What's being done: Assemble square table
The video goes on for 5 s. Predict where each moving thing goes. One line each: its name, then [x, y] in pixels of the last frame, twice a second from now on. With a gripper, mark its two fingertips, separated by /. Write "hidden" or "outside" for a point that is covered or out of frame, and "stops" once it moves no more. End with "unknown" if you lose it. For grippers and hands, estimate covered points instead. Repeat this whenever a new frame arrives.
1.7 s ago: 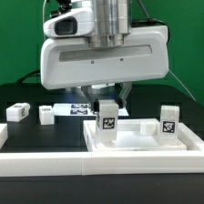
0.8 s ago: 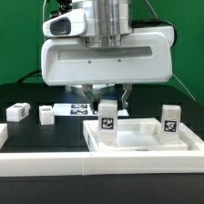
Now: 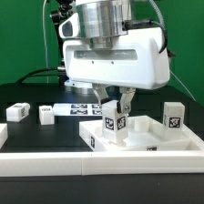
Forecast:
gripper: [108, 110]/[120, 112] [111, 109]/[118, 113] [116, 109]/[117, 113] [115, 107]/[120, 116] [108, 108]/[127, 115] [102, 111]/[134, 115] [99, 114]/[136, 113] [96, 115]/[134, 111] [105, 114]/[123, 112] [105, 114]/[122, 114] [108, 113]/[120, 115]

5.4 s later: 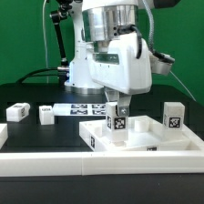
gripper: [115, 112]/[121, 115] [117, 112]/[120, 116] [113, 110]/[126, 117] [105, 112]/[133, 115] [100, 113]/[136, 114] [97, 115]/[136, 113] [98, 115]/[130, 112] [106, 114]/[123, 113] [107, 114]/[123, 114] [109, 114]/[121, 115] [114, 113]/[121, 116]

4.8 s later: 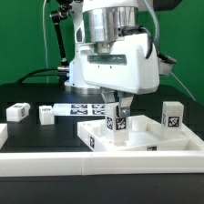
gripper: [112, 113]/[121, 116] [116, 113]/[120, 117] [115, 112]/[124, 118] [107, 114]/[133, 118] [101, 115]/[136, 116] [96, 117]/[135, 114] [102, 117]/[126, 115] [106, 116]/[123, 115] [109, 116]/[123, 117] [113, 115]/[121, 117] [116, 115]/[119, 117]

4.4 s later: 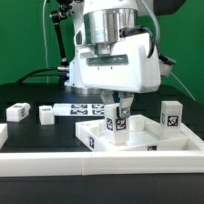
gripper: [112, 115]/[121, 117] [115, 115]/[119, 117] [119, 115]/[118, 118] [119, 114]/[119, 119] [112, 114]/[129, 118] [103, 114]/[135, 115] [99, 115]/[137, 114] [96, 116]/[135, 114] [107, 115]/[124, 114] [107, 115]/[124, 115] [108, 115]/[121, 116]

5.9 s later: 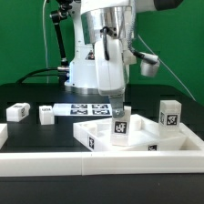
white table leg: [121, 126] [119, 127] [119, 127] [119, 127] [119, 127] [118, 127] [118, 127] [120, 126] [125, 126] [128, 126] [134, 126]
white square tabletop: [127, 135] [127, 135] [127, 135] [127, 135] [127, 135] [127, 135] [126, 135] [125, 135] [123, 135] [121, 135] [121, 135]
white table leg: [170, 118] [170, 118] [170, 118] [170, 118] [170, 118] [170, 118] [169, 118] [168, 117] [164, 115] [163, 113] [162, 112]
gripper: [119, 113]/[118, 116] [120, 113]/[118, 118] [114, 112]/[127, 118] [107, 113]/[133, 117] [102, 113]/[137, 115] [104, 114]/[132, 114] [110, 113]/[125, 114] [115, 112]/[126, 115] [122, 112]/[126, 115] [131, 112]/[128, 116] [138, 112]/[131, 116]

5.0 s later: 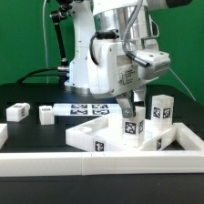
white table leg: [134, 126] [134, 126] [134, 126] [134, 126] [134, 126] [132, 126] [133, 126] [124, 127] [120, 127] stops
white square tabletop: [121, 135] [121, 135] [121, 135] [121, 135] [121, 135] [121, 135] [121, 135] [125, 135] [127, 135] stops
white table leg: [162, 112] [162, 112] [162, 112] [162, 112] [162, 112] [162, 112] [162, 112] [167, 116] [170, 118] stops
gripper: [138, 112]/[131, 116] [140, 110]/[132, 119] [133, 110]/[141, 117] [125, 111]/[148, 116] [115, 112]/[148, 114] [121, 113]/[141, 114] [124, 113]/[138, 114] [119, 112]/[127, 115] [114, 112]/[123, 116] [109, 96]/[128, 99] [110, 97]/[129, 100]

